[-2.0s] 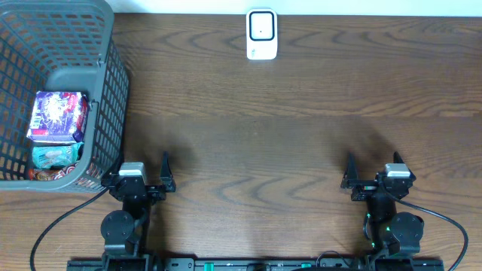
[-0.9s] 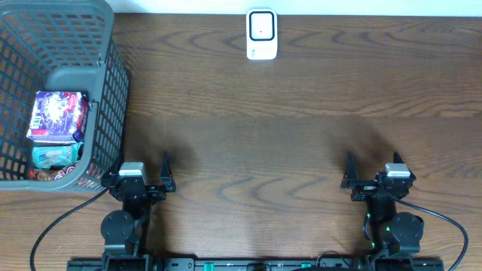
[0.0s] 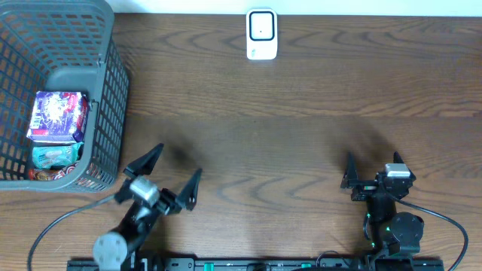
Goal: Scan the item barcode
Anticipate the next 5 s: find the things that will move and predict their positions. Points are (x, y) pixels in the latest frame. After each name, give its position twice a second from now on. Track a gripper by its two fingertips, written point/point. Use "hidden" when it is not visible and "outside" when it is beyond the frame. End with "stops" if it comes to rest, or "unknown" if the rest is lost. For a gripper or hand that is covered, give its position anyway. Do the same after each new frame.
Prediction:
purple packet: (57, 117) (57, 117) (57, 117) (57, 117) (57, 117) (57, 117) (57, 117) (57, 117) (47, 92) (35, 60) (23, 29)
left gripper: (162, 144)/(201, 169) (156, 154)/(200, 196) (126, 96)/(173, 122) (97, 38)/(146, 48) (47, 12)/(90, 15) (25, 53)/(54, 65) (39, 83)/(71, 95) (50, 94)/(78, 110) (42, 76)/(66, 94) (28, 51)/(50, 70) (14, 26)/(34, 47)

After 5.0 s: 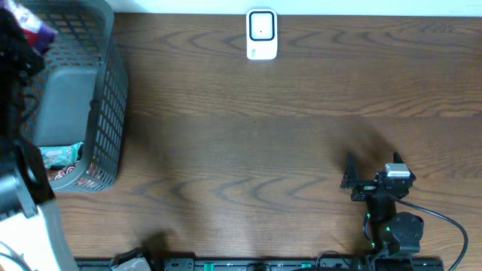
purple packet: (23, 29) (193, 35) (276, 87) (286, 102) stops
teal packet: (56, 156) (56, 156) (56, 156) (56, 156) (56, 156) hidden (56, 156) (56, 156) (56, 156) (58, 154) (50, 95)
left gripper: (14, 26)/(34, 47) (181, 32)/(200, 32) (275, 75)/(287, 96) (286, 85)/(295, 109) (273, 55)/(275, 84) (102, 34)/(113, 60) (47, 84)/(60, 98) (51, 107)/(62, 124) (56, 129)/(63, 149) (59, 148)/(63, 159) (49, 89)/(56, 101)

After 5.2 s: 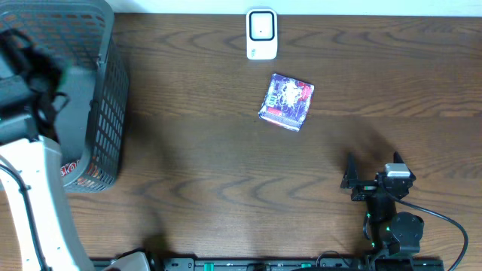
purple packet: (286, 102) (286, 102) (286, 102) (289, 102) (296, 103) (305, 104) (311, 105) stops
teal packet: (47, 72) (176, 39) (234, 75) (254, 107) (254, 109) (249, 106) (245, 103) stops
left gripper: (45, 66)/(53, 78) (169, 46)/(181, 50) (228, 79)/(241, 81) (250, 107)/(263, 109) (249, 109)/(266, 112) (243, 106)/(265, 109) (239, 100)/(266, 103) (229, 77)/(258, 81) (155, 51)/(179, 60) (61, 53)/(77, 72) (51, 90)/(63, 109)

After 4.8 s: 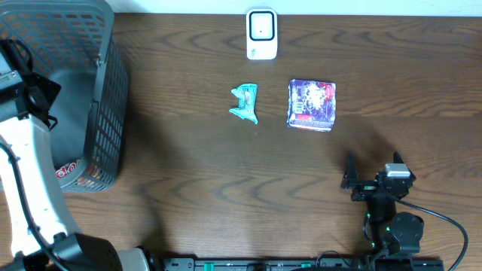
teal packet: (245, 103) (245, 103) (245, 103) (245, 103) (245, 103) (245, 103) (245, 103) (244, 103) (241, 102) (224, 102) (220, 102)
red-brown candy bar: (59, 171) (59, 171) (59, 171) (54, 140) (47, 101) (41, 62) (155, 36) (239, 58) (252, 91) (242, 97) (240, 100)
left gripper: (45, 79)/(57, 98) (61, 106)/(72, 126) (59, 140)/(67, 162) (52, 121)/(59, 141) (45, 88)/(51, 105) (38, 55)/(42, 69) (147, 42)/(162, 41) (233, 65)/(246, 66) (248, 91)/(260, 93) (236, 97)/(254, 100) (230, 91)/(252, 94)

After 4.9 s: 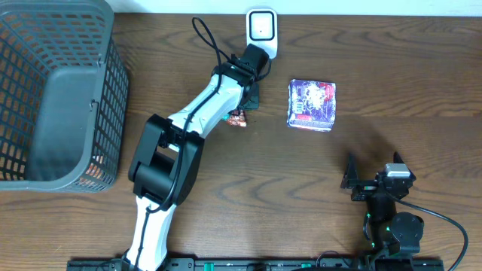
small orange and white box: (91, 174) (91, 174) (91, 174) (91, 174) (91, 174) (91, 174) (91, 174) (89, 169) (84, 166) (37, 81) (61, 30)
left gripper: (231, 96)/(254, 99) (224, 68)/(246, 72) (97, 52)/(115, 63) (47, 68)/(61, 82) (54, 95)/(69, 106) (61, 124)/(78, 131) (66, 148)/(85, 152) (74, 160)/(90, 159) (78, 169)/(87, 158) (30, 85)/(44, 83) (48, 29)/(62, 37)

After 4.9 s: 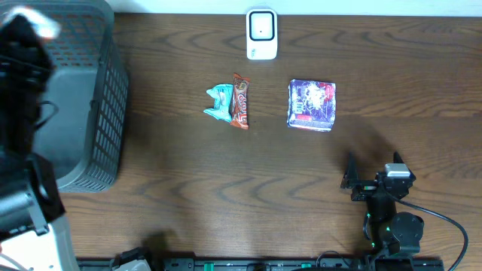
small orange and white box: (33, 23) (172, 58) (259, 90) (265, 107) stops
left gripper: (19, 21)/(34, 32) (163, 61)/(175, 57) (251, 94)/(264, 80) (247, 96)/(263, 80) (205, 76)/(221, 66) (123, 73)/(141, 75) (42, 69)/(62, 85) (9, 47)/(29, 73) (76, 24)/(87, 56) (174, 58)/(177, 91) (217, 96)/(217, 128)

